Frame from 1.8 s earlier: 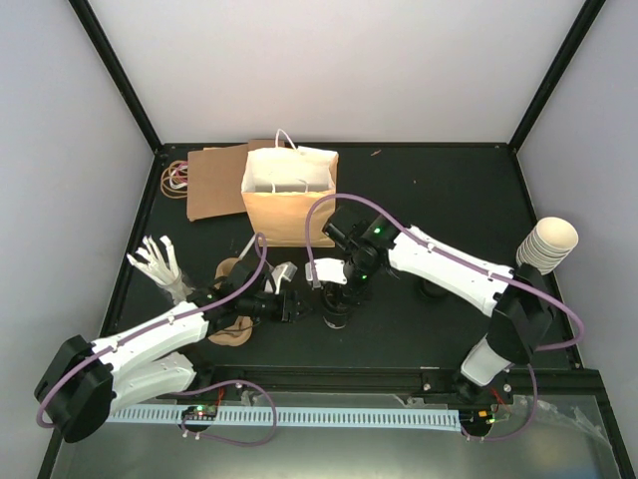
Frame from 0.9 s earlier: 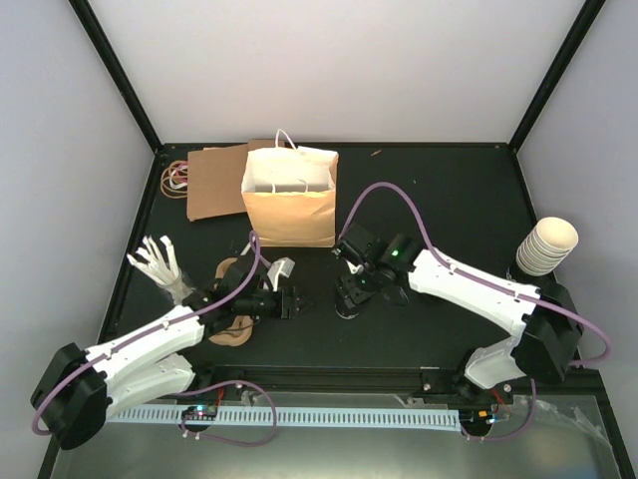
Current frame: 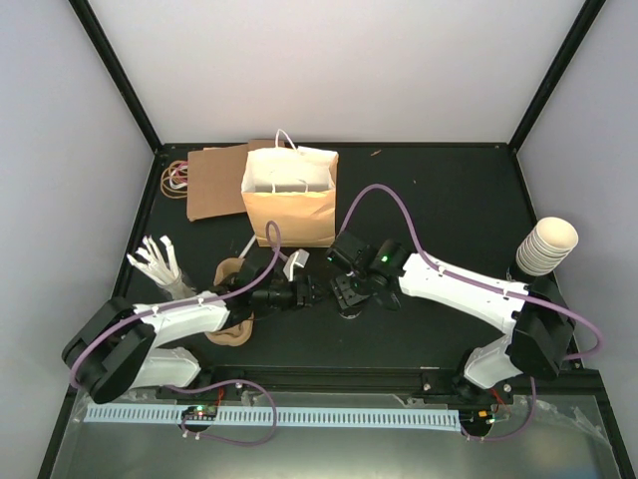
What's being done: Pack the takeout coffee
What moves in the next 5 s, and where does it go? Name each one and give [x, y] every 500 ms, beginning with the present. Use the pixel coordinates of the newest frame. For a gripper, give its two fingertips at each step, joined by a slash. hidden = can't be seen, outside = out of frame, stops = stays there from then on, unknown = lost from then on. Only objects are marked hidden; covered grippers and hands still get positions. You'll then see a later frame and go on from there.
robot's left gripper: [325, 296]/[333, 293] [327, 295]/[335, 293] [330, 288]/[334, 286] [333, 287]/[335, 286] [335, 287]/[337, 287] [335, 287]/[336, 286] [332, 292]/[335, 290] [329, 305]/[333, 303] [329, 310]/[334, 307] [334, 306]/[339, 303] [336, 302]/[341, 299]

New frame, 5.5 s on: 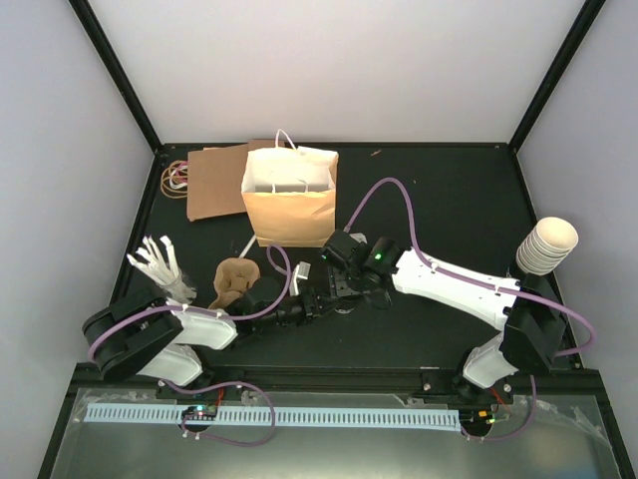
brown paper bag with white handles: [290, 197] [290, 197] [290, 197] [290, 197] [290, 197] [290, 197] [290, 197] [292, 200] [301, 222] [317, 260] [331, 281]
black lidded coffee cup with white print: [345, 291] [345, 291] [347, 291] [352, 294] [356, 292] [360, 285] [367, 276] [371, 274] [381, 270] [402, 268] [407, 266]
black lidded coffee cup: hidden hidden hidden hidden hidden hidden hidden hidden [278, 231] [294, 266] [310, 286]
brown pulp cup carrier: hidden hidden hidden hidden hidden hidden hidden hidden hidden [316, 278] [329, 299]
robot's left gripper: [338, 301]/[340, 298] [338, 300]/[340, 298] [320, 298]/[329, 294] [293, 284]/[308, 282] [268, 258]/[288, 256] [219, 196]/[249, 192] [232, 177]/[260, 175] [249, 185]/[250, 185] [259, 205]/[259, 205] [273, 236]/[273, 236] [287, 260]/[288, 259]
robot's right gripper: [334, 285]/[363, 281] [334, 285]/[362, 280] [335, 284]/[363, 278] [341, 293]/[366, 279] [345, 296]/[368, 278] [352, 288]/[375, 269] [360, 281]/[385, 263] [365, 279]/[390, 261] [372, 275]/[399, 259] [390, 269]/[419, 256] [396, 266]/[426, 254]

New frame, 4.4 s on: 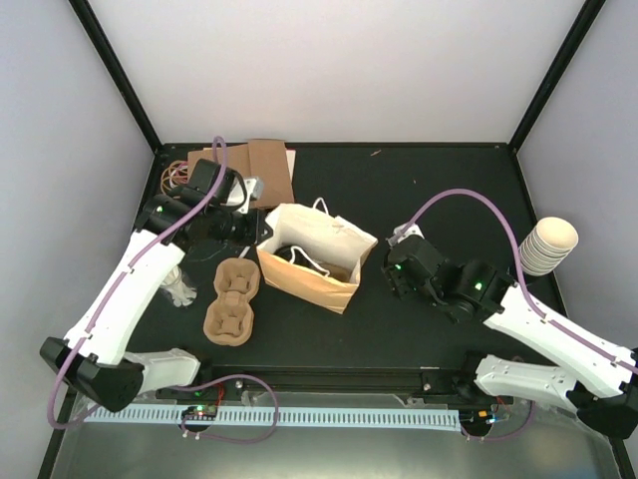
brown paper bag with white handles: [315, 256] [331, 280] [330, 286] [330, 286] [330, 286] [330, 287] [330, 288] [330, 289] [330, 289] [334, 269] [334, 263]
black lidded coffee cup with white print: [401, 268] [407, 266] [409, 264] [409, 264] [410, 264] [411, 263] [411, 263] [411, 262] [411, 260] [416, 239] [379, 255]
black lidded coffee cup: [292, 262] [310, 285] [309, 293] [309, 293] [309, 293] [309, 293] [309, 293] [309, 293] [309, 293] [309, 268] [313, 277]
brown pulp cup carrier: [314, 274] [329, 298] [329, 304] [329, 304] [329, 304] [329, 304] [329, 304] [329, 304] [329, 304] [332, 265] [332, 270]
robot's left gripper: [271, 233]/[271, 233] [287, 256]/[288, 256] [271, 259]/[292, 255] [242, 228]/[280, 228] [247, 191]/[278, 225] [277, 186]/[288, 235] [307, 190]/[304, 234] [327, 219]/[321, 245] [324, 240]/[324, 241] [316, 229]/[316, 230] [308, 230]/[308, 231]
robot's right gripper: [389, 269]/[418, 256] [395, 266]/[426, 254] [397, 262]/[427, 250] [397, 261]/[427, 249] [399, 264]/[429, 252] [399, 267]/[428, 254] [397, 268]/[426, 255] [399, 266]/[428, 252] [400, 265]/[430, 252] [415, 244]/[447, 229] [384, 265]/[407, 243]

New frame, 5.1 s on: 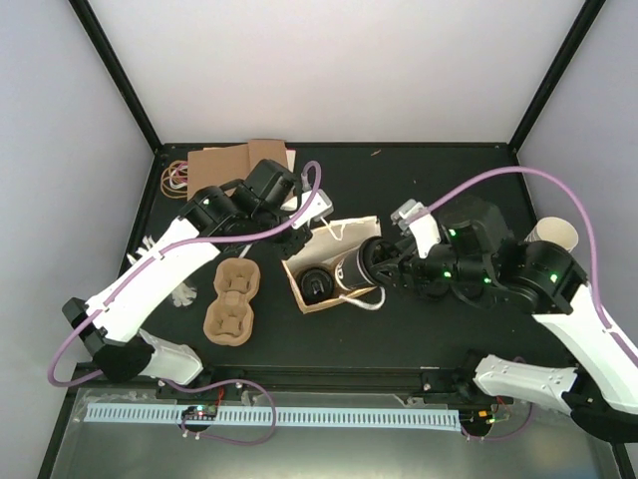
brown paper bag with white handles: [334, 263] [335, 263] [340, 275] [349, 288] [358, 290] [356, 291] [353, 291] [349, 292] stops
black lidded coffee cup with white print: [365, 264] [359, 264] [351, 288] [354, 301] [370, 302] [363, 298] [357, 294] [355, 291] stops
black lidded coffee cup: [315, 283] [313, 275] [314, 272] [322, 286] [330, 289] [328, 290] [326, 290] [323, 290] stops
brown pulp cup carrier: [332, 276] [331, 266] [335, 261] [345, 274] [350, 277] [347, 277] [344, 277] stops
robot's left gripper: [309, 235]/[309, 235] [313, 227]/[313, 227] [320, 241]/[321, 242] [328, 262]/[328, 263] [331, 266]/[331, 267] [336, 260]/[336, 260] [335, 262]/[336, 262] [339, 269]/[340, 269] [335, 272]/[335, 272] stops
robot's right gripper: [373, 270]/[395, 248] [357, 268]/[380, 246] [351, 307]/[373, 286] [352, 298]/[379, 280] [361, 299]/[390, 284] [350, 306]/[377, 289] [346, 301]/[376, 289] [343, 297]/[372, 284] [336, 297]/[363, 279] [341, 304]/[368, 286] [335, 300]/[362, 284]

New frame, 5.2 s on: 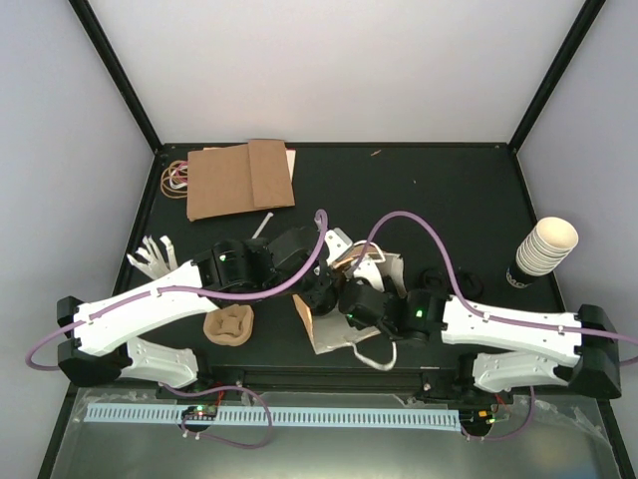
brown paper bag with white handles: [349, 297] [353, 298] [351, 298] [345, 296] [341, 295] [339, 295] stops
robot's left gripper: [332, 270]/[332, 270] [336, 274]/[337, 274] [338, 280]/[339, 281] [316, 251]/[346, 282] [276, 227]/[311, 237] [300, 218]/[328, 224] [305, 228]/[327, 232] [310, 239]/[328, 241] [318, 246]/[333, 246] [321, 246]/[336, 246] [323, 247]/[337, 246]
robot's right gripper: [344, 297]/[372, 284] [349, 295]/[377, 283] [345, 297]/[372, 284] [342, 297]/[369, 283] [341, 299]/[367, 284] [345, 298]/[371, 283] [344, 296]/[369, 280] [339, 295]/[363, 278] [335, 293]/[360, 276] [337, 287]/[362, 271] [336, 286]/[361, 271]

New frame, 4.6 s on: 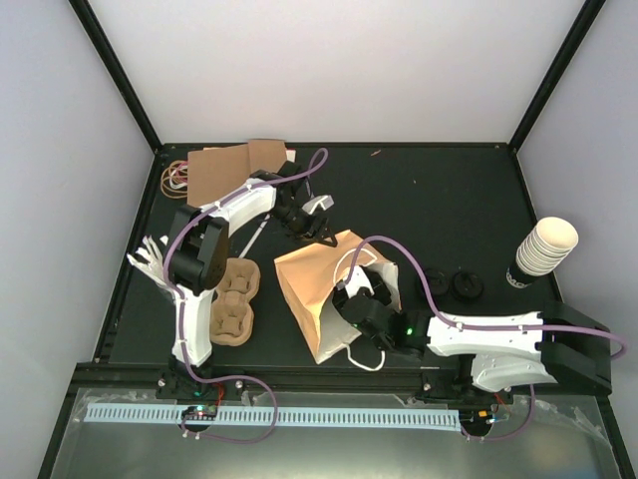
brown paper bag with white handles: [336, 293] [336, 291] [336, 290] [334, 287] [332, 284] [329, 278] [328, 276] stops
black lidded coffee cup with white print: [350, 292] [349, 290] [349, 288] [346, 283] [344, 278] [339, 268] [338, 266] stops
robot's left gripper: [322, 246]/[336, 246] [324, 247]/[337, 246] [324, 247]/[337, 247] [314, 243]/[337, 244] [279, 223]/[310, 232] [286, 255]/[304, 291] [332, 294]/[344, 332] [349, 318]/[353, 337] [362, 355]/[362, 356] [367, 374]/[367, 374] [371, 366]/[371, 367]
robot's right gripper: [337, 286]/[362, 271] [336, 286]/[362, 271] [337, 284]/[362, 270] [338, 284]/[363, 270] [335, 281]/[360, 266] [329, 275]/[354, 259] [328, 274]/[352, 258] stops

